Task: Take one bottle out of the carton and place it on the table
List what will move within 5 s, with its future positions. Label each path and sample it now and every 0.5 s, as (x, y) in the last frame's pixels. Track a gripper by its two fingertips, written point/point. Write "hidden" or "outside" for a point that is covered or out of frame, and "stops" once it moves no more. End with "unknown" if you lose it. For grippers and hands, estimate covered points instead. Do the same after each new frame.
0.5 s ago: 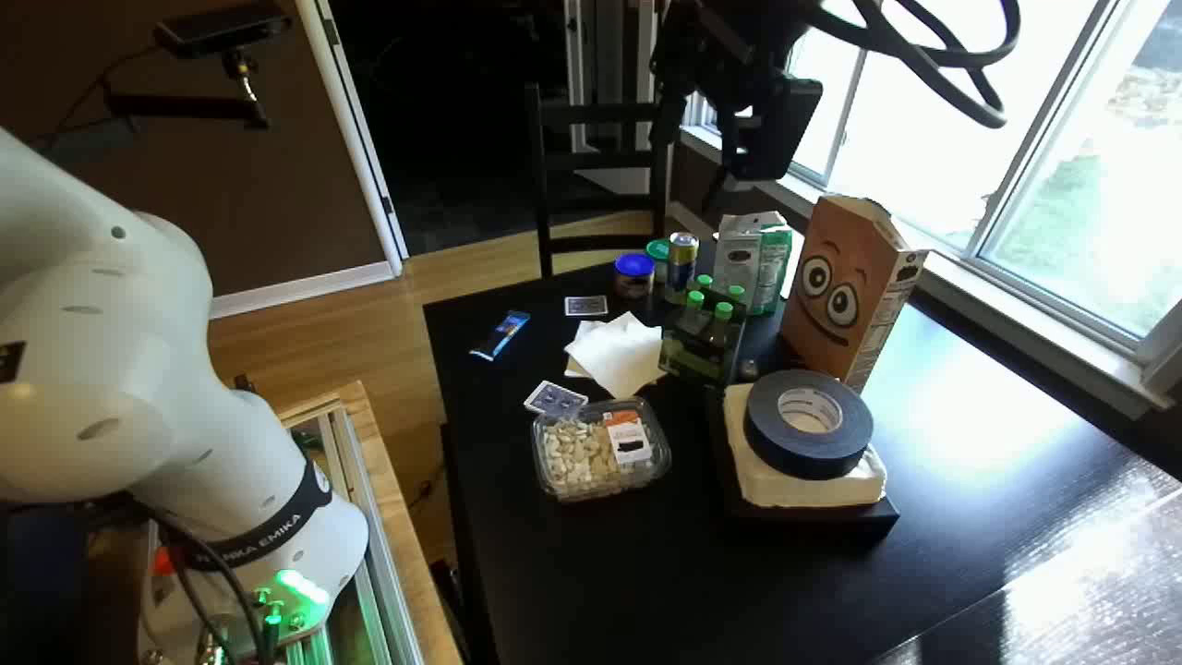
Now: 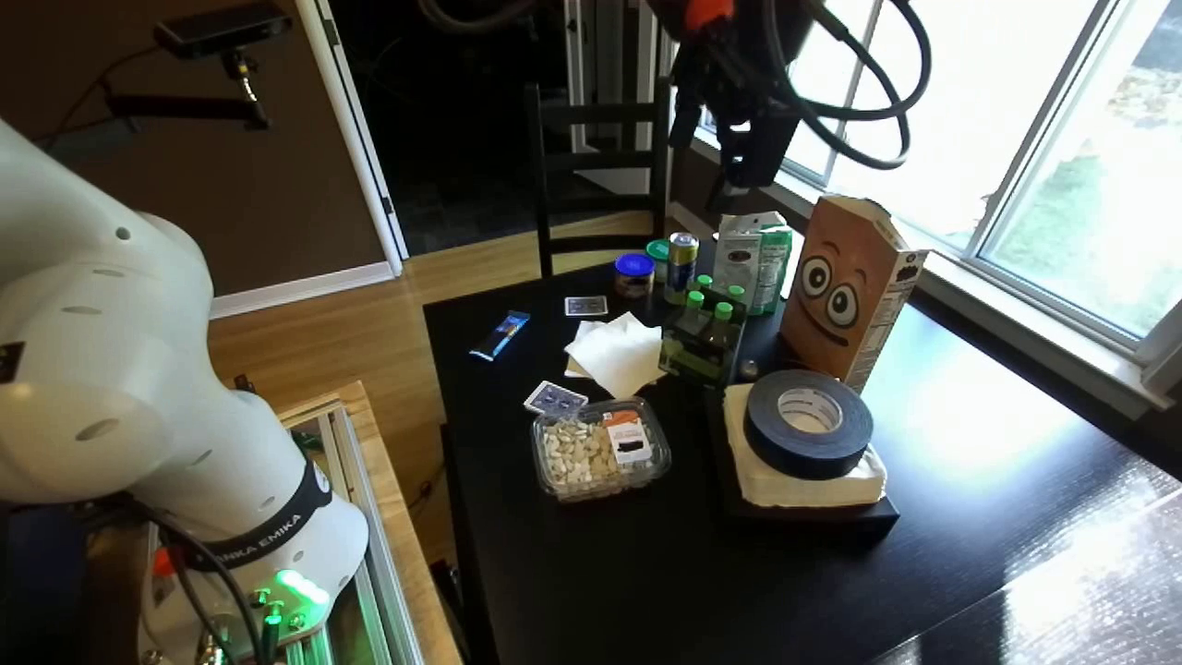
gripper: (718, 213)/(683, 152) (713, 268)/(691, 224) (716, 304)/(695, 264) (683, 312)/(660, 276) (677, 313)/(649, 283) (700, 309)/(671, 283) (710, 312)/(689, 293) (704, 317)/(684, 299) (704, 323)/(675, 299) (700, 319)/(683, 306) (699, 313)/(688, 305)

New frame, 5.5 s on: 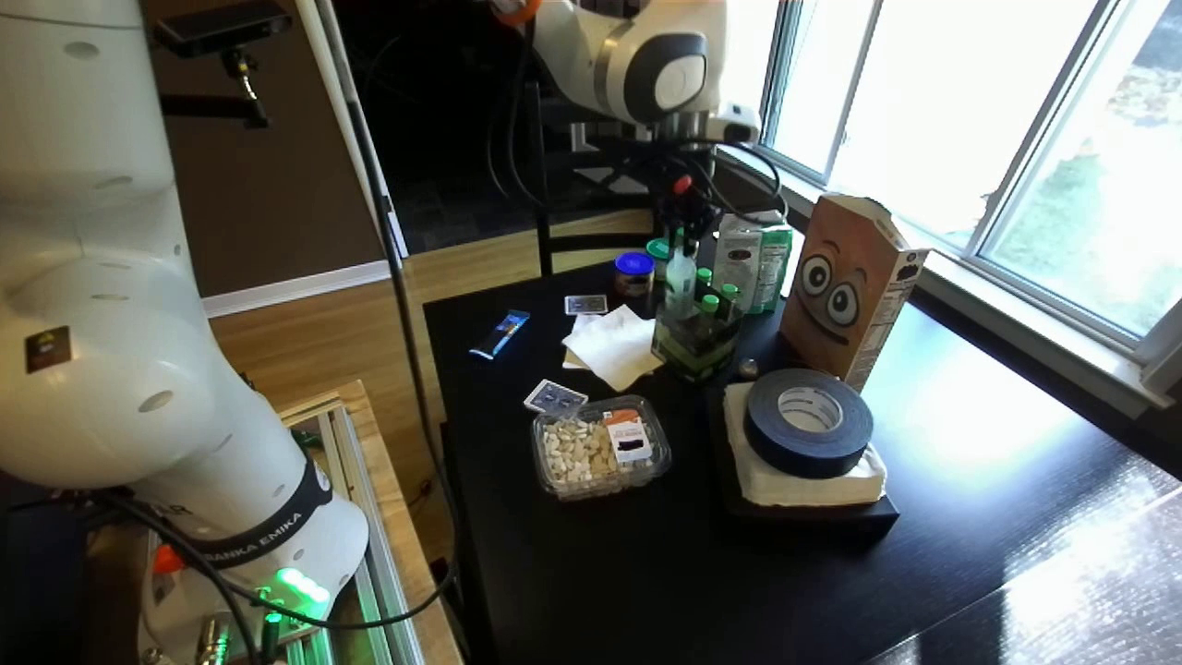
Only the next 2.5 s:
small bottle with green cap: (680, 272) (646, 228) (630, 261) (656, 309) (671, 360) (669, 382)
gripper: (689, 253)/(677, 247) (647, 192)/(634, 188) (631, 234)/(619, 229) (669, 284)/(661, 273) (678, 343)/(671, 331) (676, 363)/(669, 351)

